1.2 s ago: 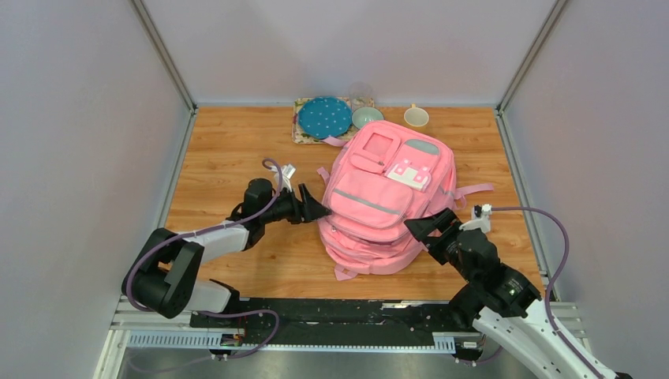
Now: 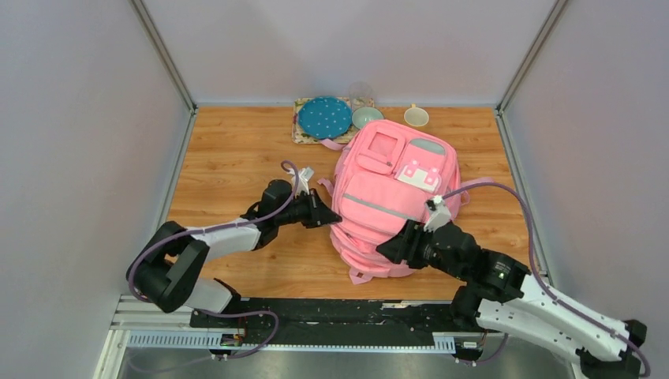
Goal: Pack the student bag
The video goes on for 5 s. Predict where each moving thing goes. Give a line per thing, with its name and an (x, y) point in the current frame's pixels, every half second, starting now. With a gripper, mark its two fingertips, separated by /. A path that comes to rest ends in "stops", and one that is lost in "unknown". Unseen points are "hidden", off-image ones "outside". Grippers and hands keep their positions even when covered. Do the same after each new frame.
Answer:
pink backpack: (394, 198) (392, 204) (388, 211) (383, 217) (383, 218) (383, 218) (383, 218) (383, 218) (382, 217) (378, 215) (368, 211)
robot's left gripper: (341, 219)/(341, 219) (331, 238)/(331, 238) (329, 247)/(332, 248) (323, 258)/(328, 260) (324, 261)/(327, 262) (325, 262)/(325, 262) (320, 260)/(327, 263) (320, 250)/(330, 251) (331, 245)/(331, 245) (324, 234)/(324, 234) (307, 223)/(307, 223)
robot's right gripper: (378, 247)/(391, 249) (353, 255)/(364, 254) (340, 276)/(351, 272) (343, 267)/(354, 264) (340, 271)/(351, 268) (345, 269)/(352, 267) (346, 269)/(346, 269) (349, 268)/(349, 268) (348, 269)/(348, 269) (364, 269)/(364, 269) (377, 268)/(377, 268)

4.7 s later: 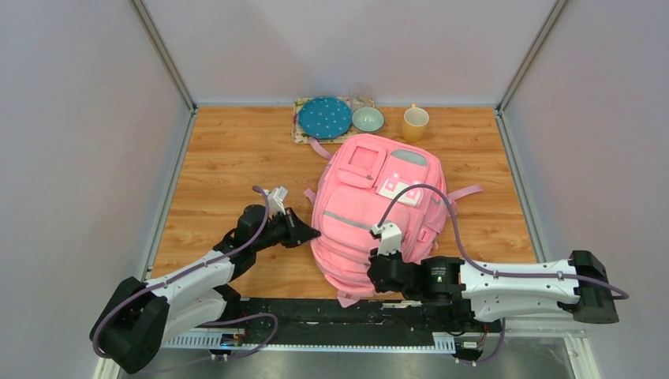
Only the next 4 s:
pink backpack: (377, 215) (367, 210) (367, 210) (366, 210) (360, 207) stops
robot's left gripper: (317, 232)/(317, 232) (297, 225)/(308, 222) (297, 252)/(308, 244) (314, 261)/(318, 258) (304, 250)/(304, 250) (302, 253)/(302, 253) (308, 260)/(308, 260) (290, 251)/(310, 254) (271, 239)/(294, 242)
robot's right gripper: (370, 271)/(370, 271) (378, 268)/(378, 268) (374, 268)/(374, 268) (373, 269)/(373, 269) (385, 259)/(385, 259) (404, 230)/(404, 230) (408, 217)/(421, 218) (419, 206)/(443, 214) (425, 212)/(452, 223)

